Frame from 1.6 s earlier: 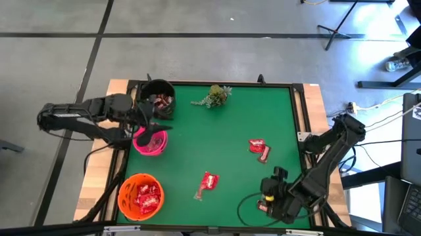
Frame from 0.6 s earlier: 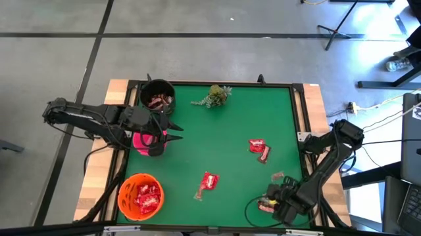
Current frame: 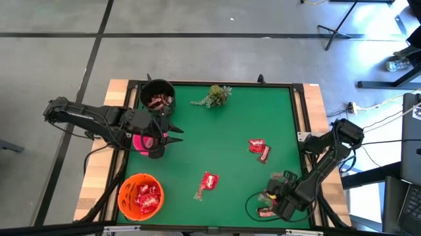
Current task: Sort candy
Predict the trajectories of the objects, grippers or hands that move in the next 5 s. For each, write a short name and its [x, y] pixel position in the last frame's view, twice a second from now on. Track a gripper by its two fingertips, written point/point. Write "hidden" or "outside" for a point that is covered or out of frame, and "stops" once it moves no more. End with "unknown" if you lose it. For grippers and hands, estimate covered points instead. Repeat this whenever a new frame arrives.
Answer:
small pink wrapped candy: [262, 197] [241, 179] [222, 163] [211, 157] [207, 154] [194, 147] [162, 139] [154, 141] hidden hidden hidden
robot's left gripper: [183, 134]/[182, 140] [183, 142]/[181, 149] [201, 156]/[197, 167] [210, 148]/[208, 162] [211, 144]/[210, 155] [205, 151]/[205, 152] [157, 129]/[157, 130] [149, 128]/[151, 134] [159, 126]/[161, 136] [173, 128]/[174, 138] [175, 131]/[175, 140]
robot's right gripper: [278, 193]/[278, 192] [257, 179]/[257, 178] [219, 165]/[219, 163] [211, 159]/[211, 158] [206, 157]/[206, 156] [206, 164]/[206, 156] [210, 169]/[212, 153] [221, 170]/[223, 155] [262, 178]/[267, 164] [273, 175]/[281, 164] [275, 179]/[281, 171]

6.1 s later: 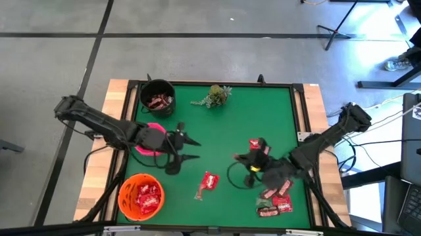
small pink wrapped candy: [237, 157] [216, 157] [207, 157] [192, 144] [157, 140] stops
red Skittles packet: [257, 146] [257, 146] [257, 146] [257, 146] [257, 146] hidden hidden hidden hidden [245, 136] [228, 138]
robot's left gripper: [200, 146]/[199, 157] [211, 151]/[209, 162] [211, 149]/[210, 158] [193, 143]/[193, 144] [150, 128]/[151, 130] [152, 128]/[155, 138] [175, 140]/[174, 150] [178, 155]/[176, 164] [179, 156]/[177, 165] [180, 155]/[177, 164] [180, 153]/[178, 161]
robot's right gripper: [236, 158]/[236, 157] [213, 157]/[213, 156] [206, 159]/[206, 158] [208, 165]/[208, 156] [216, 166]/[217, 152] [237, 156]/[241, 145] [257, 149]/[262, 141] [253, 149]/[259, 142] [255, 145]/[257, 144] [249, 137]/[249, 137] [229, 139]/[229, 139]

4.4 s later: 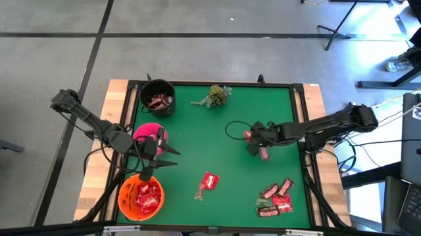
red Skittles packet: [249, 136] [228, 136] [225, 142] [218, 145] [206, 150] [194, 153] [185, 158] [166, 173] [145, 195] stops
robot's left gripper: [180, 155]/[177, 164] [180, 155]/[177, 164] [184, 146]/[184, 155] [193, 143]/[193, 152] [193, 140]/[194, 155] [193, 143]/[193, 155] [191, 151]/[191, 151] [158, 180]/[158, 180] [141, 197]/[141, 197] [143, 195]/[141, 197] [152, 181]/[148, 191]
robot's right gripper: [252, 138]/[253, 138] [230, 138]/[230, 138] [227, 142]/[227, 142] [221, 144]/[221, 144] [205, 151]/[205, 151] [195, 154]/[195, 154] [197, 152]/[197, 151] [205, 156]/[205, 147] [206, 156]/[207, 147] [206, 158]/[207, 149] [212, 178]/[212, 169]

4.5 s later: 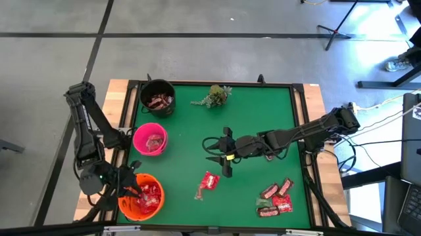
red Skittles packet: [210, 181] [210, 181] [210, 181] [209, 178] [203, 172] [194, 164] [193, 160] [194, 158] [187, 161] [169, 174] [143, 194]
robot's left gripper: [143, 195]/[141, 197] [152, 181]/[148, 191] [159, 166]/[157, 176] [160, 165]/[159, 175] [163, 162]/[163, 172] [179, 162]/[179, 172] [191, 159]/[191, 169] [191, 154]/[192, 161] [190, 159]/[190, 159] [159, 181]/[159, 181] [139, 196]/[139, 196]
robot's right gripper: [206, 158]/[207, 149] [212, 178]/[212, 169] [211, 187]/[211, 177] [213, 182]/[213, 172] [209, 169]/[209, 167] [197, 165]/[198, 161] [197, 163]/[197, 159] [196, 164]/[196, 160] [196, 165]/[197, 159] [201, 167]/[204, 153] [201, 166]/[204, 152]

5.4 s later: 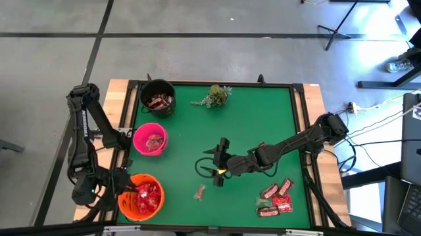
red Skittles packet: [144, 190] [149, 192] [149, 192] [149, 192] [149, 192] [149, 192] [149, 192] [149, 192] [149, 192] [151, 191] [153, 191]
small pink wrapped candy: [199, 193] [199, 193] [199, 193] [199, 193] [199, 193] [199, 190] [197, 185] [182, 164] [177, 156] stops
robot's left gripper: [139, 190]/[139, 191] [143, 184]/[141, 191] [152, 164]/[152, 171] [157, 160]/[158, 167] [158, 160]/[159, 167] [158, 161]/[159, 168] [158, 161]/[159, 169] [161, 159]/[162, 166] [168, 153]/[169, 160] [177, 162]/[177, 168] [183, 160]/[183, 163]
robot's right gripper: [201, 166]/[204, 152] [203, 169]/[205, 156] [208, 184]/[207, 170] [206, 195]/[203, 182] [202, 196]/[198, 184] [203, 190]/[201, 186] [198, 180]/[198, 180] [183, 155]/[183, 155] [178, 149]/[178, 149] [178, 151]/[178, 151] [178, 153]/[178, 153]

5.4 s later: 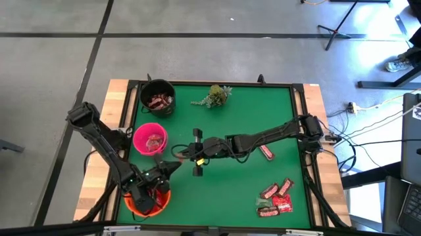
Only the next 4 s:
small pink wrapped candy: [180, 157] [167, 148] [155, 138] [150, 138] [151, 142] stops
robot's left gripper: [181, 163]/[181, 163] [175, 164]/[175, 164] [156, 137]/[156, 137] [146, 133]/[147, 137] [151, 128]/[154, 136] [155, 135]/[156, 141] [155, 137]/[156, 143] stops
robot's right gripper: [179, 153]/[179, 153] [185, 156]/[186, 145] [197, 157]/[198, 145] [207, 159]/[208, 147] [243, 162]/[246, 151] [261, 156]/[266, 147] [265, 147]/[271, 140] [259, 152]/[266, 144] [261, 150]/[264, 146]

